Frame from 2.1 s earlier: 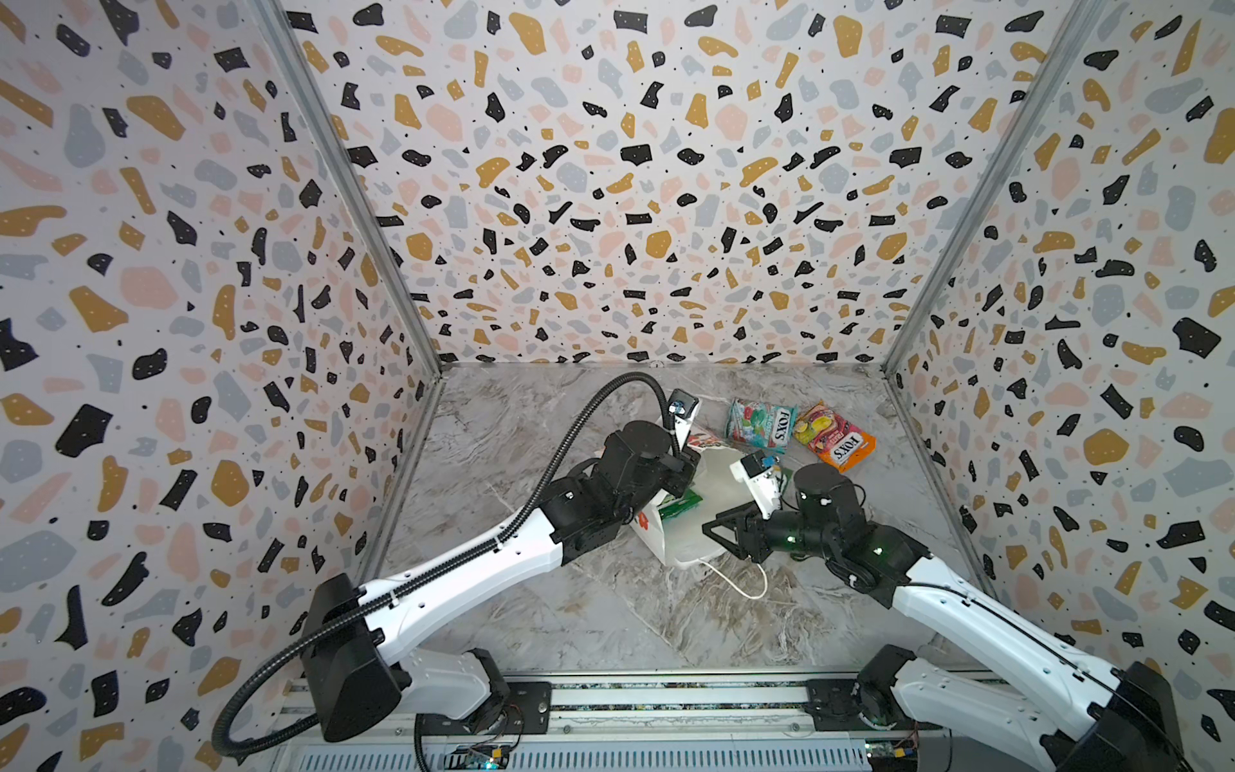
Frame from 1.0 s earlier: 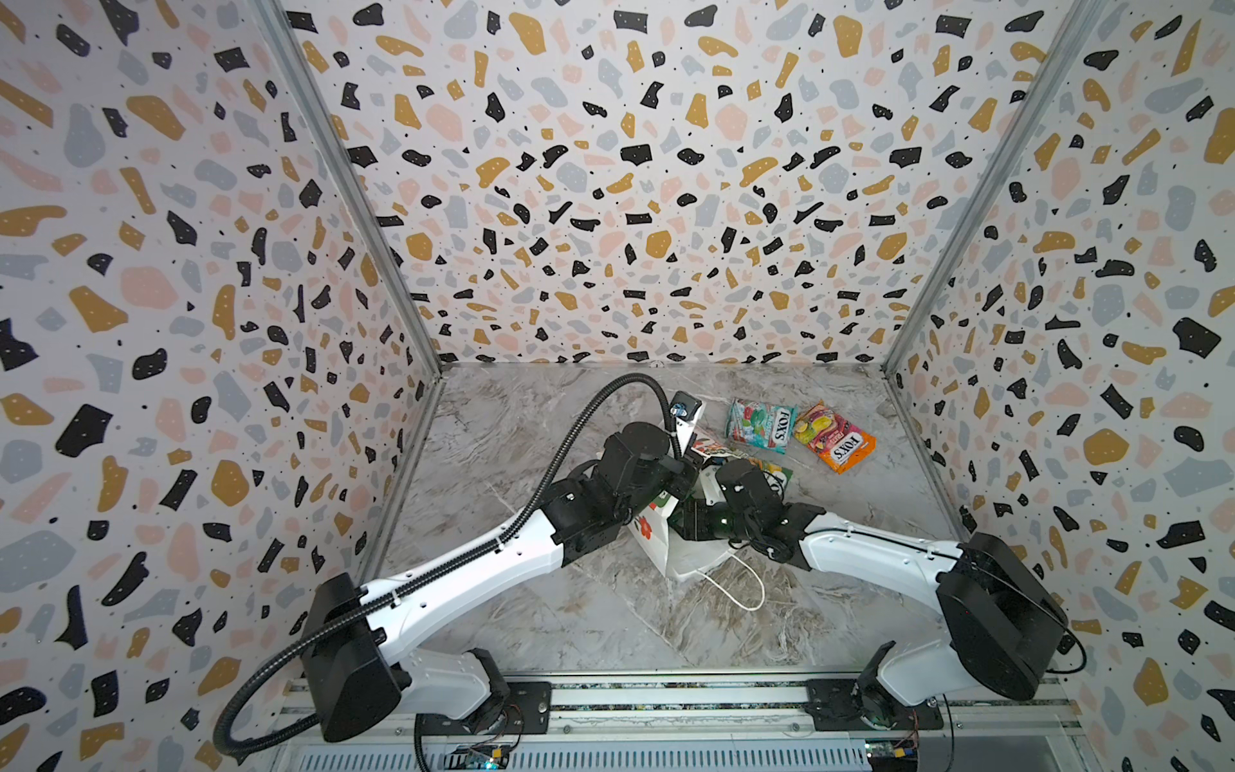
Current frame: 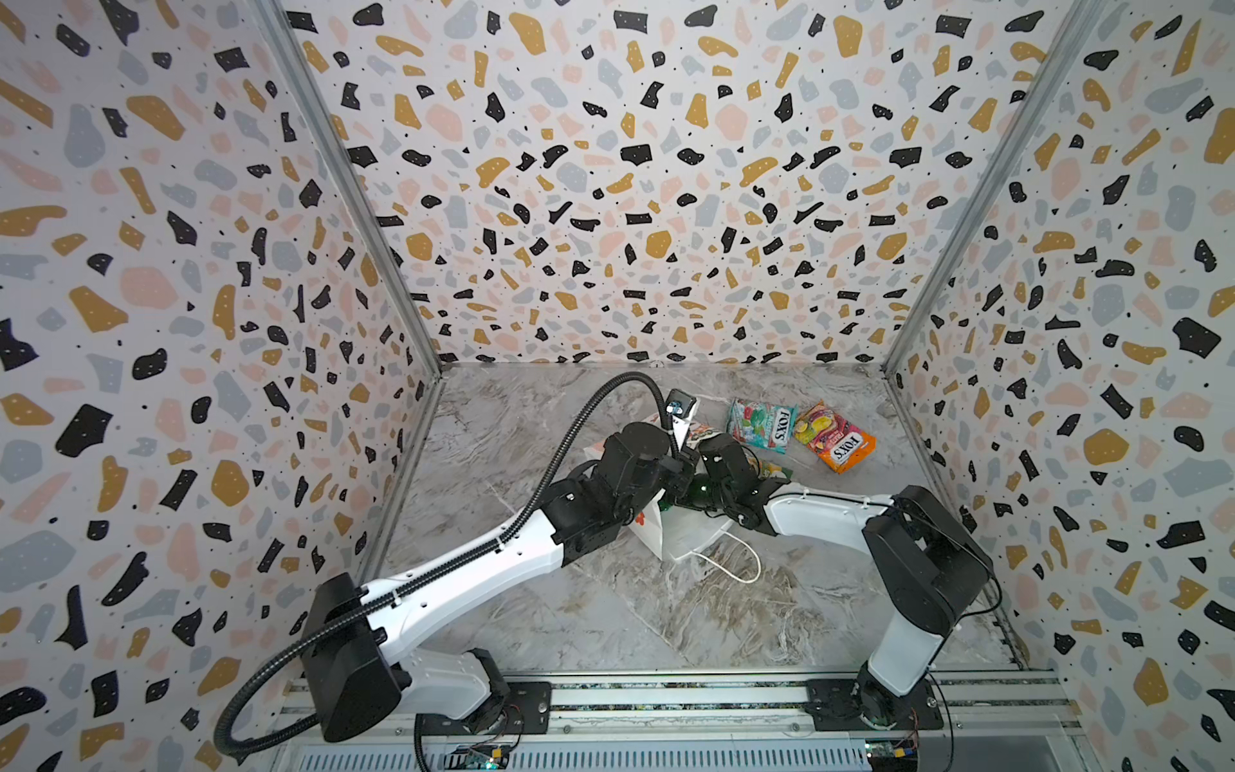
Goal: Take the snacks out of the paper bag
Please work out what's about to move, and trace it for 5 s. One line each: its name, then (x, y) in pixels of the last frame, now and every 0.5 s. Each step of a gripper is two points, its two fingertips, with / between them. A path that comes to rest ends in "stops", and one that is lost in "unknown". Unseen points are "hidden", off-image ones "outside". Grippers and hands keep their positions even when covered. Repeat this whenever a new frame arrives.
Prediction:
yellow-green candy packet: hidden hidden hidden (666, 508) (694, 494) (722, 481) (777, 471) (816, 474) (818, 489) (822, 502) (828, 512)
robot's right gripper: (650, 483)/(664, 488) (650, 482)/(650, 482) (657, 492)/(657, 492) (677, 505)/(677, 505) (703, 507)/(703, 507) (730, 489)/(730, 489) (794, 457)/(794, 457) (834, 476)/(834, 476) (828, 477)/(828, 477) (832, 500)/(851, 509) (842, 488)/(862, 500)

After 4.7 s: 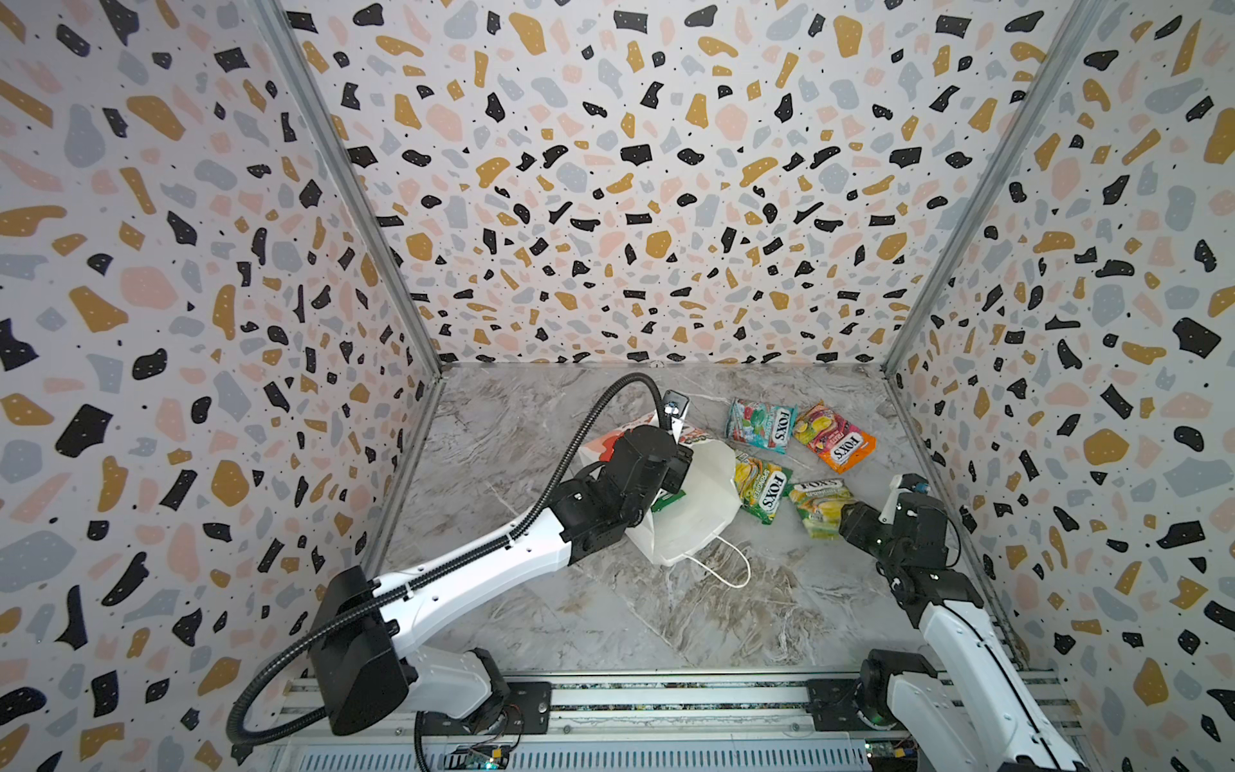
robot's right gripper: (844, 506)/(866, 519) (805, 484)/(821, 489) (694, 527)/(708, 519) (667, 533)/(683, 525) (658, 506)/(680, 500) (660, 496)/(682, 495) (655, 491)/(673, 492) (658, 487)/(667, 487) (660, 485)/(660, 485) (661, 487)/(661, 487) (678, 482)/(678, 482)

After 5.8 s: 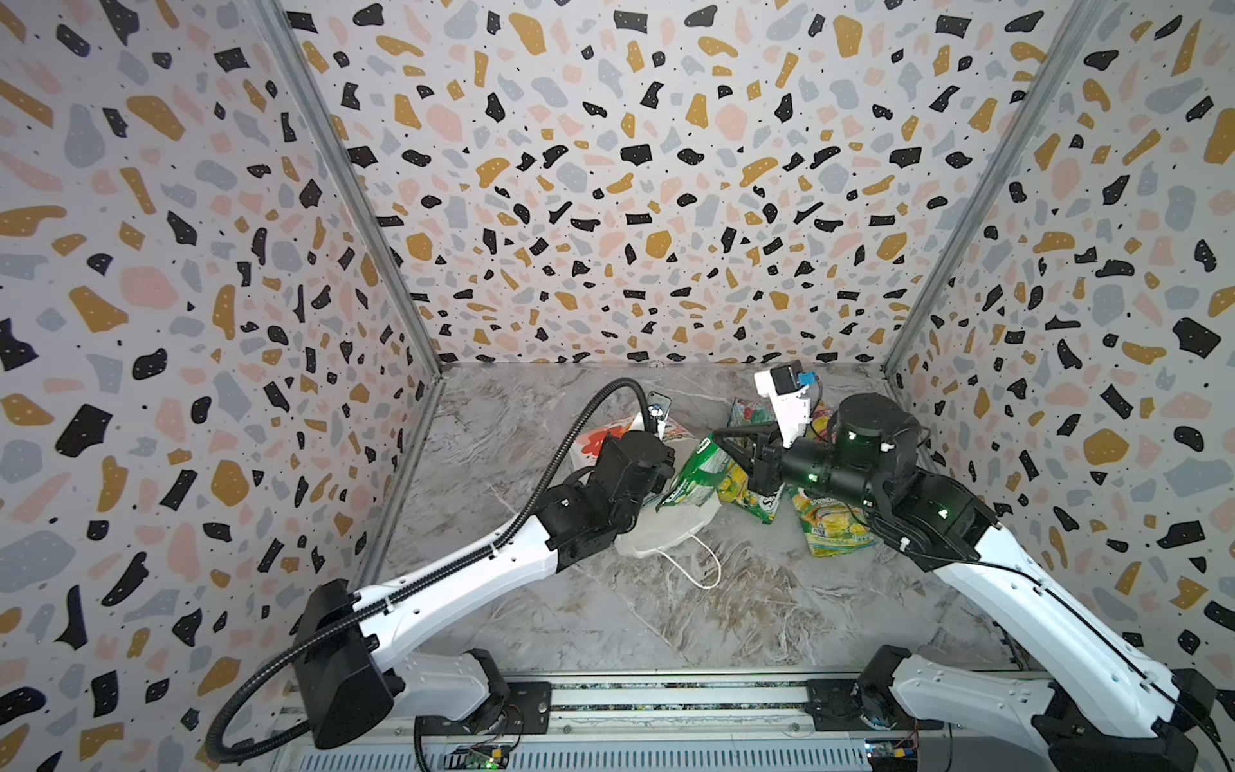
white paper bag with flower print: (646, 486) (634, 484) (621, 482) (620, 483) (619, 484) (617, 484) (623, 481) (627, 476) (617, 473) (600, 471) (590, 469)
green candy packet: (695, 473) (707, 430) (720, 388) (708, 405) (696, 422) (688, 437) stops
robot's left gripper: (647, 429)/(648, 429) (620, 444)/(621, 444) (614, 454)/(615, 455) (610, 453)/(611, 454) (611, 454)/(612, 455) (611, 454)/(612, 455) (624, 454)/(625, 455) (644, 444)/(646, 444) (636, 442)/(637, 443) (632, 435)/(633, 435) (638, 420)/(640, 421)
robot's right gripper: (716, 439)/(716, 439) (766, 376)/(766, 376) (732, 359)/(732, 359) (708, 383)/(708, 383) (713, 430)/(713, 430) (711, 428)/(722, 432) (715, 441)/(730, 437) (700, 499)/(716, 490) (681, 488)/(698, 482) (672, 455)/(690, 450) (661, 500)/(676, 494)

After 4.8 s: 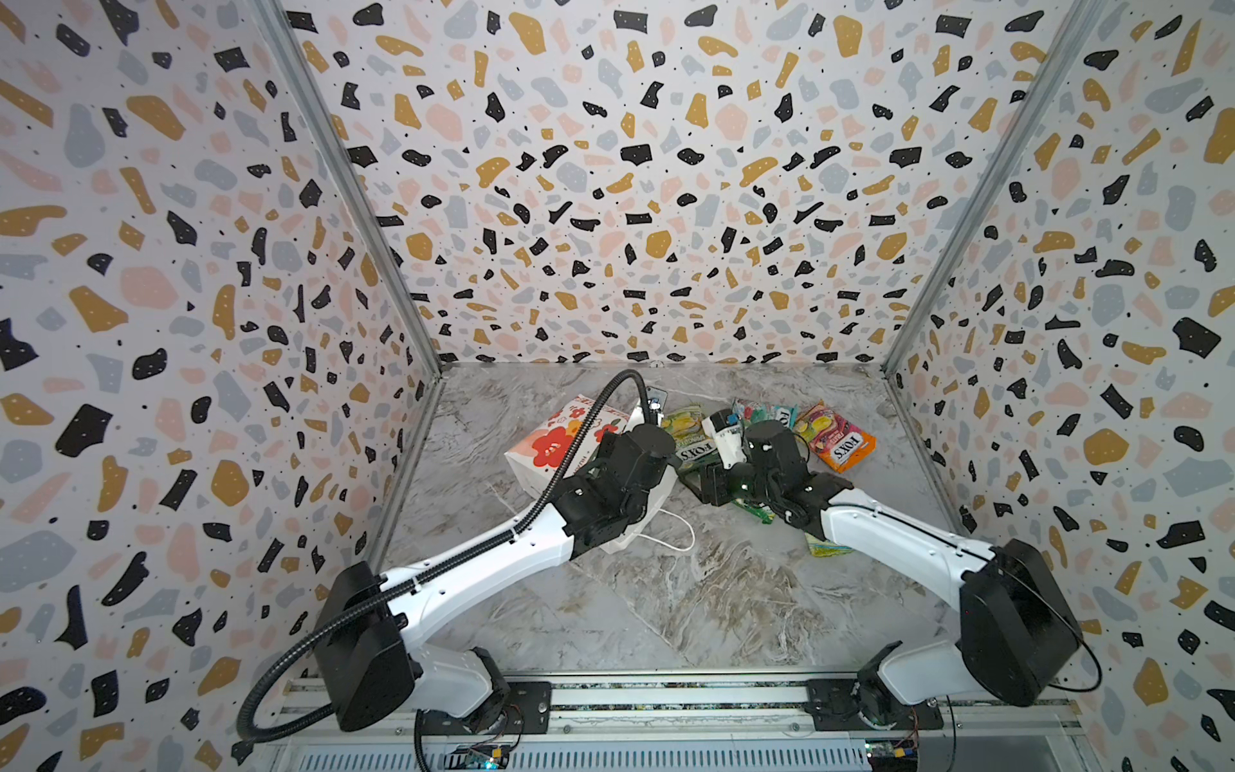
teal candy packet: hidden hidden hidden hidden hidden hidden hidden (638, 474) (720, 444) (720, 507) (695, 555)
robot's left gripper: (637, 424)/(639, 425) (638, 420)/(640, 420) (638, 420)/(639, 420) (639, 421)/(640, 422) (637, 424)/(639, 424) (625, 418)/(626, 418) (610, 412)/(611, 413) stops
robot's right gripper: (679, 477)/(696, 471) (633, 521)/(647, 519) (597, 504)/(613, 507) (586, 490)/(604, 497) (586, 486)/(592, 489) (598, 484)/(598, 484) (613, 475)/(614, 475) (639, 453)/(639, 453) (723, 430)/(723, 430) (736, 512)/(736, 512) (705, 541)/(705, 541)

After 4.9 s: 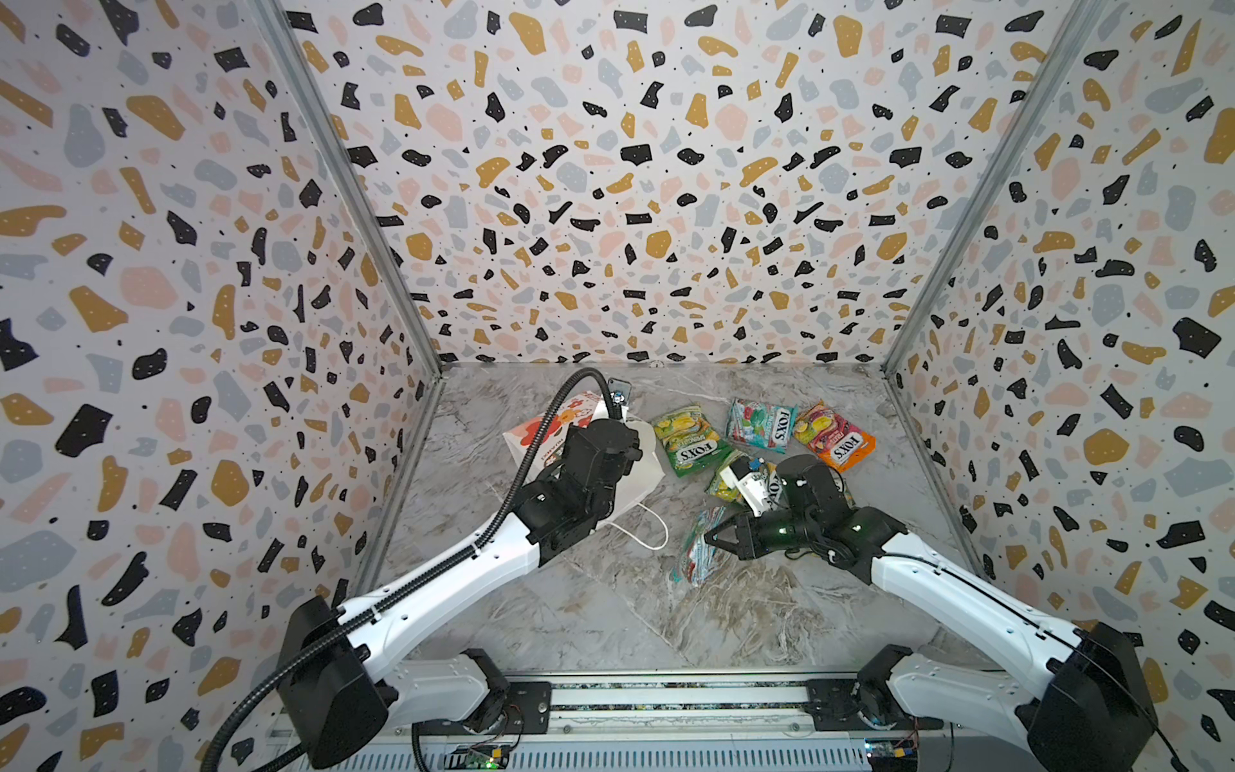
white paper bag with flower print: (583, 459) (583, 459) (583, 459) (585, 459) (587, 460) (592, 461) (604, 459) (614, 462) (605, 454) (589, 449) (585, 448)
robot's left gripper: (607, 413)/(608, 414) (607, 413)/(608, 414) (608, 414)/(609, 414) (608, 413)/(609, 413) (608, 413)/(609, 413) (603, 409)/(605, 409) (600, 403)/(601, 403) (592, 393)/(594, 393) (586, 392)/(600, 394) (546, 382)/(602, 389) (501, 372)/(567, 374)
robot's right gripper: (705, 539)/(705, 539) (721, 557)/(731, 557) (739, 547)/(762, 547) (679, 541)/(693, 540) (659, 537)/(667, 537) (665, 506)/(665, 506) (677, 470)/(677, 470) (687, 445)/(687, 445) (682, 447)/(687, 447) (658, 409)/(675, 408) (657, 380)/(684, 376)

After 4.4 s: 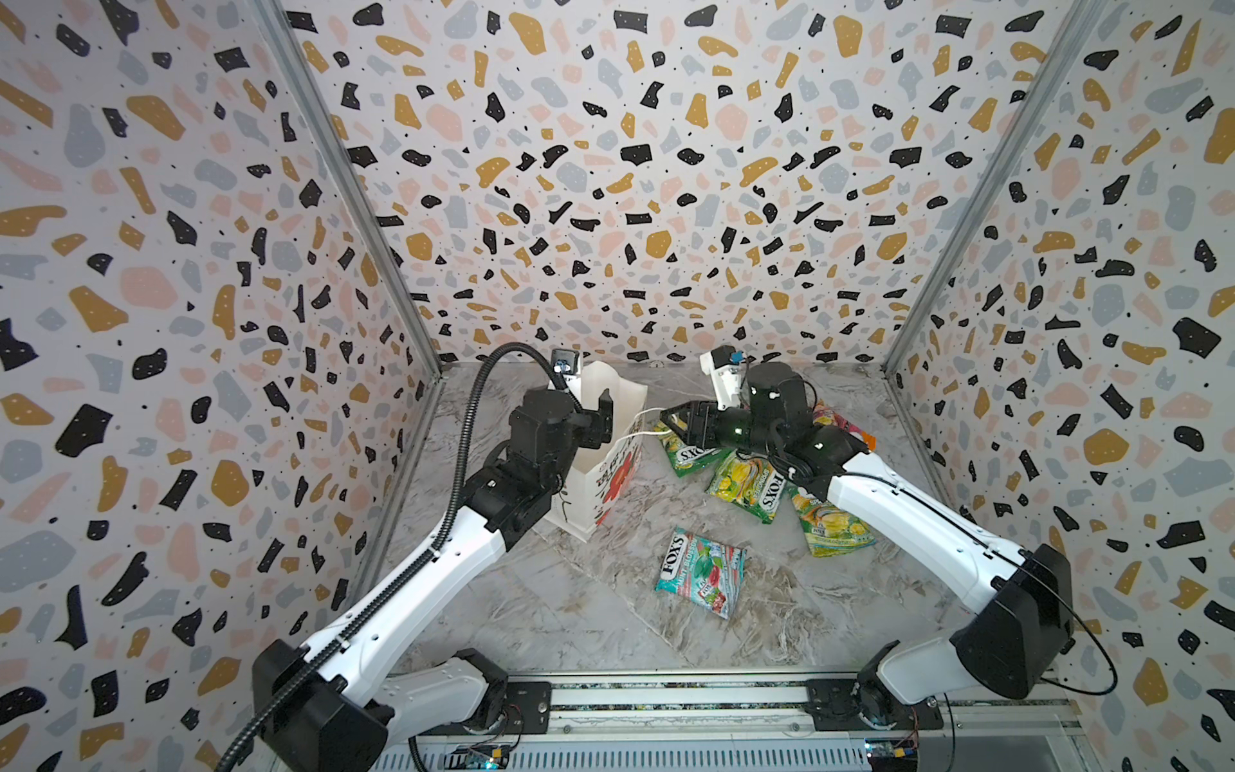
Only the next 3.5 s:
robot's left gripper: (558, 386)/(607, 393) (511, 370)/(576, 376) (440, 395)/(508, 378) (402, 459)/(459, 423) (422, 505)/(474, 473) (441, 502)/(495, 484) (462, 497)/(514, 487) (463, 485)/(514, 474)
robot's right gripper: (662, 418)/(678, 417) (653, 385)/(678, 381) (688, 375)/(719, 373) (791, 423)/(825, 431) (833, 485)/(869, 496) (833, 483)/(870, 491) (811, 479)/(850, 479) (815, 471)/(864, 474)

